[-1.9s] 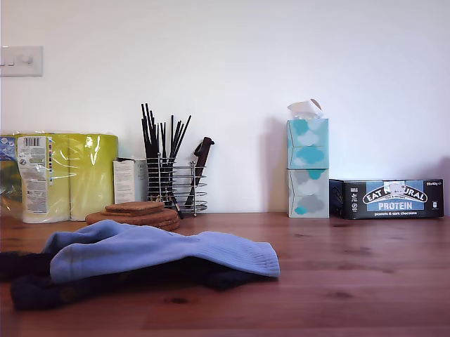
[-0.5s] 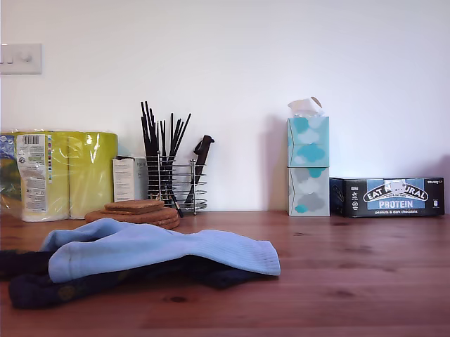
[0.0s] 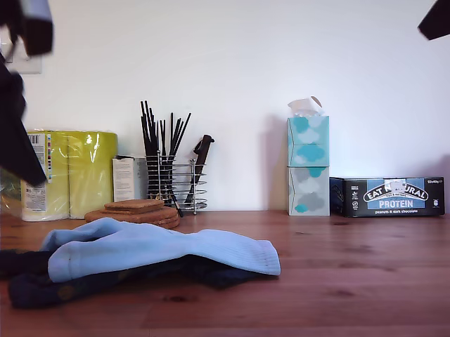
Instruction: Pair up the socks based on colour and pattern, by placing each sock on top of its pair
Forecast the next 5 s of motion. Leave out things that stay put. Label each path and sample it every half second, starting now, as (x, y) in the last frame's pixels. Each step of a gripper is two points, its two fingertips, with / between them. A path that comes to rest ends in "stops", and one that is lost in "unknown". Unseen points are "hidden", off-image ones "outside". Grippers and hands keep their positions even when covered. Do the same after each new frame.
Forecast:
light blue sock: (165, 251) (165, 251) (167, 252) (198, 177) (236, 139) (240, 130) (262, 156) (298, 202) (326, 250) (354, 298) (360, 308)
left gripper: (39, 185)/(42, 179) (87, 229)/(91, 224) (85, 263)/(87, 256) (155, 153)/(158, 148) (170, 86)/(176, 70) (184, 62)/(201, 48) (178, 81)/(191, 68) (163, 112)/(167, 99) (153, 128)/(156, 119) (143, 145)/(146, 139) (91, 116)/(94, 111)
right gripper: (419, 29)/(427, 38) (394, 79)/(402, 86) (374, 75)/(382, 83) (308, 75)/(315, 82) (251, 73)/(255, 59) (222, 79)/(231, 57) (237, 110)/(245, 93) (271, 133)/(274, 122) (297, 120)/(297, 112) (324, 107)/(320, 102) (395, 93)/(396, 94)

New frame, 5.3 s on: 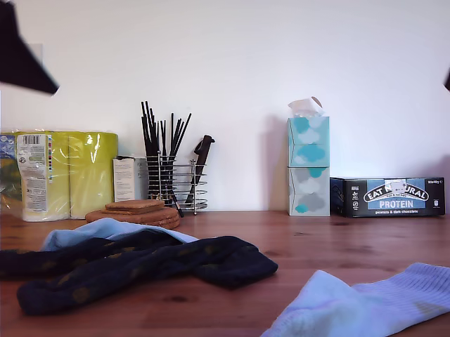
light blue sock: (360, 308) (360, 308) (358, 305) (351, 300) (345, 295) stops
light blue sock: (114, 234) (114, 234) (114, 234) (114, 234) (114, 234) (114, 234) (114, 234) (114, 236) (114, 238) (137, 188) (196, 171)
left gripper: (54, 93)/(57, 88) (52, 100)/(56, 93) (51, 104)/(55, 97) (51, 103)/(55, 96) (51, 102)/(55, 96) (65, 147)/(69, 141) (84, 204)/(87, 198) (89, 227)/(92, 222) (91, 242)/(94, 237) (126, 171)/(129, 166) (167, 133)/(175, 127)
right gripper: (445, 85)/(449, 90) (434, 219)/(433, 214) (408, 288)/(405, 279) (360, 261)/(359, 252) (313, 234)/(312, 226) outside outside outside outside (375, 11)/(370, 3) (286, 59)/(288, 45)

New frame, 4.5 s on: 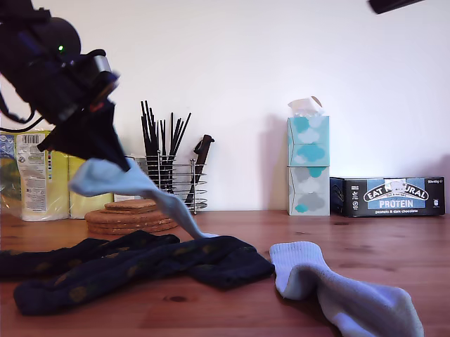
light blue sock: (137, 188) (196, 171) (247, 156) (269, 146) (268, 138) (271, 133) (292, 131) (317, 139) (314, 163) (294, 187) (291, 208)
left gripper: (126, 171)/(129, 166) (167, 133)/(175, 127) (198, 101)/(207, 92) (208, 81)/(214, 68) (210, 67)/(216, 53) (200, 81)/(206, 64) (158, 101)/(163, 86) (99, 79)/(105, 73) (51, 58)/(57, 50) (32, 55)/(39, 46) (31, 55)/(38, 47)
right gripper: (375, 11)/(370, 3) (286, 59)/(288, 45) (211, 91)/(216, 70) (187, 96)/(191, 67) (204, 87)/(208, 61) (216, 56)/(222, 44) (245, 32)/(248, 25) (276, 48)/(278, 42) (283, 84)/(284, 78) (266, 124)/(267, 119) (265, 159)/(268, 154)

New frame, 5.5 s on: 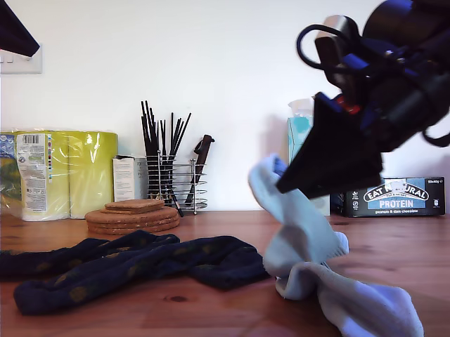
light blue sock: (297, 225) (305, 248) (308, 258) stops
navy sock with yellow dots: (145, 270) (145, 270) (145, 270) (145, 270) (145, 270) (144, 270) (173, 245) (207, 210) (218, 172) stops
left gripper: (31, 55)/(38, 47) (35, 61)/(42, 54) (60, 89)/(66, 81) (101, 136)/(105, 130) (116, 215)/(121, 206) (84, 297)/(91, 277) (133, 231)/(139, 217) (190, 142)/(194, 134) (211, 86)/(210, 75) (216, 86)/(216, 75) (219, 89)/(219, 78)
right gripper: (278, 187)/(285, 183) (322, 119)/(333, 138) outside outside outside (411, 69)/(418, 76) (388, 77)/(395, 84) (368, 85)/(374, 92) (351, 82)/(358, 90) (277, 55)/(289, 62) (215, 47)/(237, 56)

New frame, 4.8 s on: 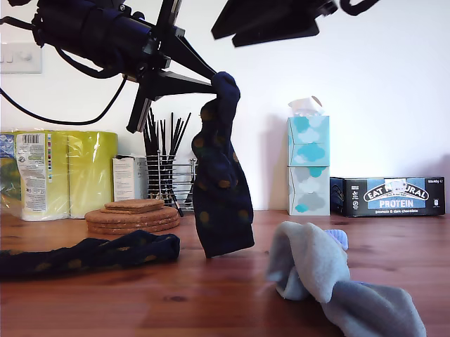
navy sock with yellow dots: (221, 172) (221, 172) (228, 172) (231, 172) (198, 198) (181, 267) (163, 295) (156, 306) (156, 306) (153, 304) (176, 284)
left gripper: (219, 90)/(220, 79) (218, 88)/(218, 77) (216, 90)/(224, 72) (155, 67)/(162, 52) (129, 60)/(135, 52) (127, 61)/(134, 53) (122, 125)/(129, 119) (156, 157)/(162, 149) (189, 223)/(195, 217) (197, 270)/(204, 262) (198, 257)/(203, 250)
right gripper: (213, 34)/(234, 43) (218, 66)/(240, 75) (219, 84)/(231, 91) (218, 91)/(226, 98) (174, 105)/(188, 114) (166, 131)/(202, 163) (239, 50)/(256, 66) outside (449, 18)/(449, 24) (437, 6)/(445, 16) (430, 1)/(440, 9)

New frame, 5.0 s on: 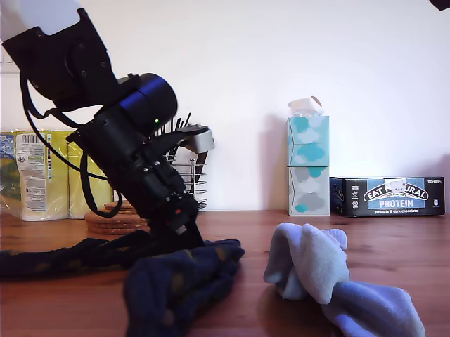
navy sock with yellow dots: (82, 256) (82, 256) (82, 256) (82, 256) (82, 256) (82, 250) (82, 220) (91, 193) (116, 176) (140, 102) (134, 94)
left gripper: (198, 257)/(203, 250) (207, 225)/(212, 220) (103, 186)/(106, 182) outside outside (3, 257)/(4, 236) (15, 216)/(20, 204) (39, 161)/(47, 157) (87, 84)/(95, 81) (118, 14)/(126, 11) (120, 3)/(128, 0)
right gripper: (430, 1)/(440, 9) (410, 22)/(420, 32) (368, 32)/(378, 41) (325, 21)/(332, 30) (305, 19)/(312, 29) (296, 22)/(303, 31) (265, 10)/(272, 20) (221, 7)/(229, 17) (147, 14)/(169, 22) (133, 27)/(157, 42) (139, 25)/(162, 42)

